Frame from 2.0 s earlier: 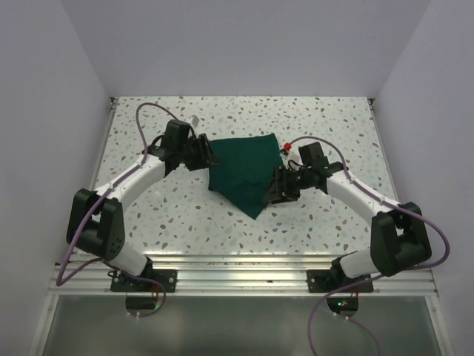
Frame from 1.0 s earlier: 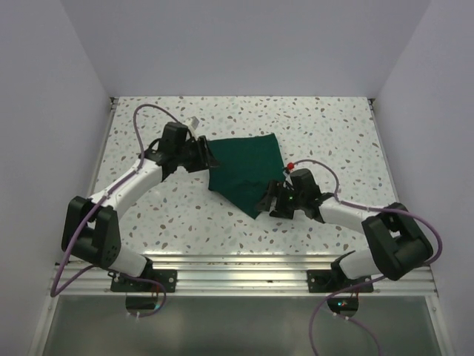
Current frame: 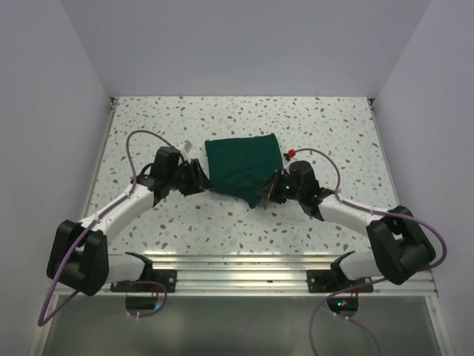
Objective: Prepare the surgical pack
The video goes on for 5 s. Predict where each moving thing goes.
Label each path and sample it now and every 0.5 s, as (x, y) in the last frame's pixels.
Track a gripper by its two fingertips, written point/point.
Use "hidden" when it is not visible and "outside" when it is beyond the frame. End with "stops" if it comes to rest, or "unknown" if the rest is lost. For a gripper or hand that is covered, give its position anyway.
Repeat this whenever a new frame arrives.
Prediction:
green surgical drape pack: (244, 166) (244, 166) (244, 167) (244, 168) (249, 167) (252, 166) (253, 166) (252, 170) stops
robot's left gripper: (205, 189)/(213, 186) (215, 219)/(220, 216) (233, 208)/(235, 206) (247, 201)/(248, 198) (246, 189)/(247, 185) (255, 183)/(256, 177) (250, 190)/(254, 182) (222, 211)/(228, 204) (205, 187)/(210, 184) (213, 149)/(225, 150) (212, 159)/(224, 160)
robot's right gripper: (255, 194)/(255, 194) (252, 194)/(252, 194) (251, 189)/(251, 189) (248, 197)/(248, 197) (243, 207)/(243, 207) (243, 207)/(243, 207) (253, 196)/(253, 197) (254, 204)/(255, 205) (252, 213)/(256, 217) (261, 214)/(269, 220) (281, 180)/(292, 186)

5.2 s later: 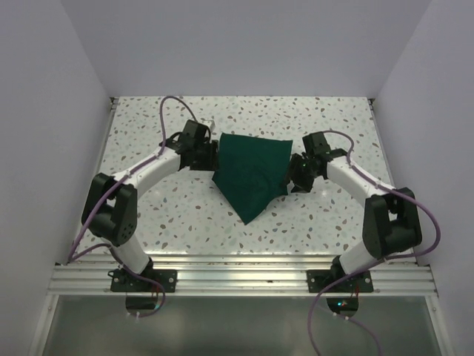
robot's left gripper: (207, 168)/(219, 168) (215, 175)/(219, 175) (216, 175)/(216, 175) (215, 176)/(215, 176) (198, 180)/(211, 179) (219, 149)/(232, 155) (253, 164)/(260, 174) (256, 171)/(262, 181) (252, 171)/(258, 182) (253, 172)/(256, 179) (257, 175)/(257, 175)
robot's right gripper: (281, 185)/(291, 190) (282, 186)/(282, 186) (283, 187)/(283, 187) (284, 180)/(284, 180) (285, 168)/(291, 170) (289, 162)/(297, 164) (291, 165)/(299, 168) (292, 168)/(300, 171) stops

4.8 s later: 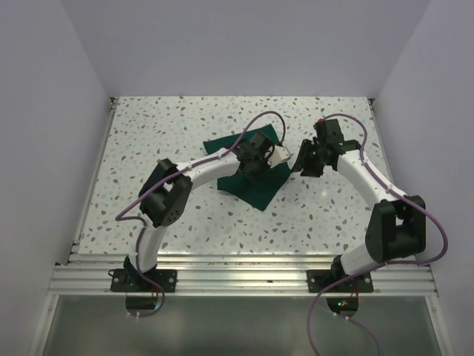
green surgical drape pack: (250, 165) (255, 168) (259, 170) (254, 166) (249, 160) (245, 164) (241, 170) (238, 175) (240, 175) stops
robot's left gripper: (256, 175)/(256, 176) (260, 175)/(260, 175) (268, 174)/(268, 174) (267, 167)/(267, 167) (267, 165)/(267, 165) (263, 156)/(263, 156) (260, 159)/(260, 159) (261, 174)/(261, 174) (265, 179)/(268, 181) (259, 171)/(274, 180) (258, 178)/(264, 182)
robot's right gripper: (293, 171)/(301, 173) (290, 180)/(297, 183) (284, 182)/(284, 182) (277, 182)/(277, 182) (267, 178)/(267, 178) (261, 163)/(262, 164) (259, 166)/(260, 167) (266, 173)/(268, 175) (293, 170)/(298, 173) (288, 157)/(295, 162) (279, 149)/(279, 150)

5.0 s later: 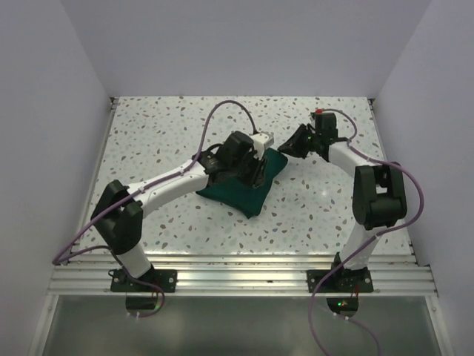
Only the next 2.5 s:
robot's left gripper: (258, 178)/(264, 182) (255, 203)/(258, 205) (249, 209)/(252, 211) (244, 188)/(256, 195) (202, 173)/(224, 181) (173, 184)/(197, 188)
robot's right gripper: (279, 149)/(279, 150) (273, 154)/(273, 154) (270, 151)/(270, 151) (273, 139)/(278, 144) (297, 151)/(315, 160) (315, 183)/(339, 187)

